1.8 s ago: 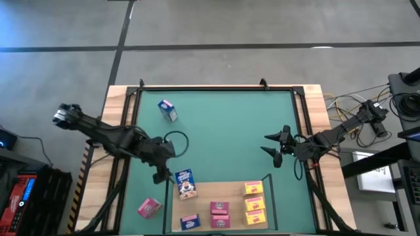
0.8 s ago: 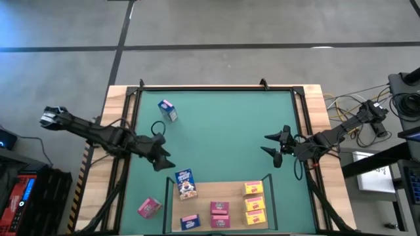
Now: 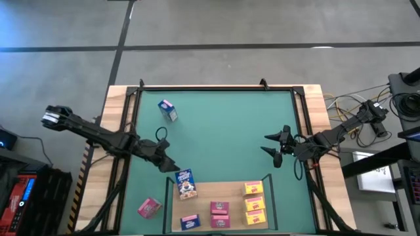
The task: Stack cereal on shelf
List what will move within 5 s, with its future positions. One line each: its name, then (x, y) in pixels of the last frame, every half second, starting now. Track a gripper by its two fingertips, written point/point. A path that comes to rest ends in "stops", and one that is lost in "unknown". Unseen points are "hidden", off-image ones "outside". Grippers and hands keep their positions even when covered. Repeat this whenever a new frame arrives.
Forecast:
robot's left gripper: (175, 163)/(180, 169) (178, 168)/(183, 174) (181, 172)/(184, 177) (180, 175)/(183, 181) (181, 174)/(182, 181) (181, 174)/(183, 181) (181, 174)/(182, 181) (181, 174)/(182, 181) (181, 174)/(182, 179) (181, 175)/(182, 179) (184, 169)/(184, 174)

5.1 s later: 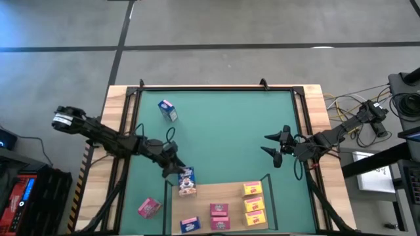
blue cereal box: (187, 182) (187, 167) (187, 167) (187, 167) (187, 167) (187, 167) (187, 167) (187, 167) (186, 167) (187, 158) (187, 139)
robot's left gripper: (185, 166)/(185, 172) (185, 162)/(185, 168) (179, 162)/(179, 168) (177, 156)/(181, 160) (174, 153)/(184, 156) (177, 150)/(192, 152) (179, 153)/(195, 153) (178, 158)/(194, 156) (180, 161)/(193, 159) (183, 152)/(194, 153) (183, 125)/(194, 128)

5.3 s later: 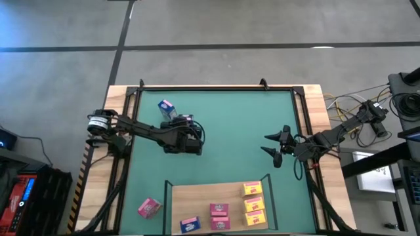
robot's left gripper: (180, 119)/(192, 121) (179, 120)/(190, 121) (176, 120)/(192, 122) (173, 122)/(190, 123) (179, 125)/(196, 131) (185, 117)/(192, 133) (183, 110)/(184, 127) (186, 115)/(185, 129) (184, 119)/(184, 128) (181, 124)/(181, 129) (185, 131)/(185, 137)

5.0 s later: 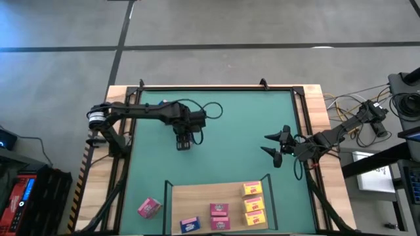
blue cereal box: hidden hidden (190, 166) (189, 169) (189, 176) (191, 185) (192, 191) hidden hidden hidden hidden
robot's left gripper: (185, 131)/(185, 137) (184, 144)/(185, 150) (185, 157)/(185, 163) (185, 163)/(185, 169) (184, 167)/(185, 173) (185, 177)/(186, 183) (187, 185)/(187, 192) (187, 191)/(186, 198) (187, 196)/(187, 203) (190, 199)/(190, 206) (189, 203)/(189, 210)

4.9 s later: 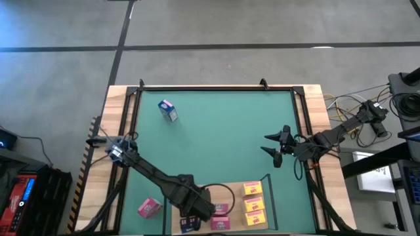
robot's left gripper: (189, 202)/(190, 209) (189, 205)/(189, 212) (190, 206)/(190, 213) (190, 203)/(190, 214) (190, 201)/(190, 214) (191, 195)/(191, 208) (195, 174)/(196, 186) (169, 134)/(174, 143) (157, 113)/(165, 121) (159, 110)/(169, 111) (160, 113)/(169, 109)

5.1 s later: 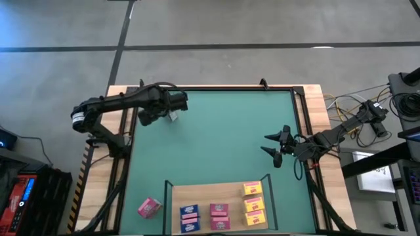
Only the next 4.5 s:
robot's left gripper: (159, 113)/(169, 108) (160, 113)/(167, 106) (163, 113)/(171, 105) (163, 113)/(171, 104) (162, 114)/(170, 105) (164, 113)/(171, 103) (163, 111)/(171, 103) (164, 112)/(173, 104) (165, 112)/(172, 104) (168, 110)/(170, 107)

